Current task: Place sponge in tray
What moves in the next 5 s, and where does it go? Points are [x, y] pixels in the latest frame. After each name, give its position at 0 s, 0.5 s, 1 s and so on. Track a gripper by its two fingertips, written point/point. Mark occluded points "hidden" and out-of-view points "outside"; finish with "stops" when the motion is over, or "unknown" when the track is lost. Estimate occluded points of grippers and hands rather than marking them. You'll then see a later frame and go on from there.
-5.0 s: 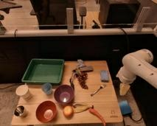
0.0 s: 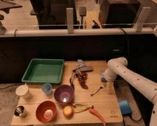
robot's right gripper: [107, 88]/[100, 75] [107, 89]/[101, 76] [108, 88]/[102, 75] [111, 84]/[103, 71] [112, 81]/[100, 72] [109, 80]/[98, 73] [104, 79]/[101, 77] [104, 79]/[101, 77] [105, 78]/[101, 76] [105, 78]/[101, 76] [104, 77]/[102, 76]

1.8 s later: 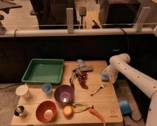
blue sponge: [104, 76] [104, 76] [104, 75] [104, 75] [104, 75] [104, 75] [104, 74] [102, 74] [99, 74] [95, 74] [92, 73]
robot's right gripper: [112, 81]/[102, 70] [111, 80]/[98, 72] [106, 80]/[100, 76] [104, 79]/[102, 78] [105, 79]/[101, 77] [105, 79]/[101, 76] [105, 78]/[101, 76] [102, 76]/[100, 75] [99, 75]/[98, 75] [95, 75]/[94, 74] [92, 74]/[91, 74]

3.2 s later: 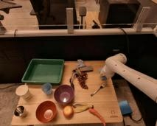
blue sponge: [104, 74] [100, 74] [97, 74] [94, 74] [91, 73] [88, 73] [85, 73] [82, 73] [79, 73] [75, 72] [72, 72]
robot's right gripper: [104, 77]/[102, 76] [102, 76]/[100, 75] [98, 75]/[96, 74] [94, 74]/[92, 74] [91, 74]/[89, 74] [88, 74]/[87, 74] [83, 74]/[82, 74] [80, 75]/[79, 75] [78, 75]/[77, 75] [76, 75]/[75, 75] [76, 75]/[75, 75]

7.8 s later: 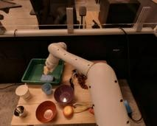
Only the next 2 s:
robot's right gripper: [49, 71]/[43, 75] [46, 74]/[45, 74] stops

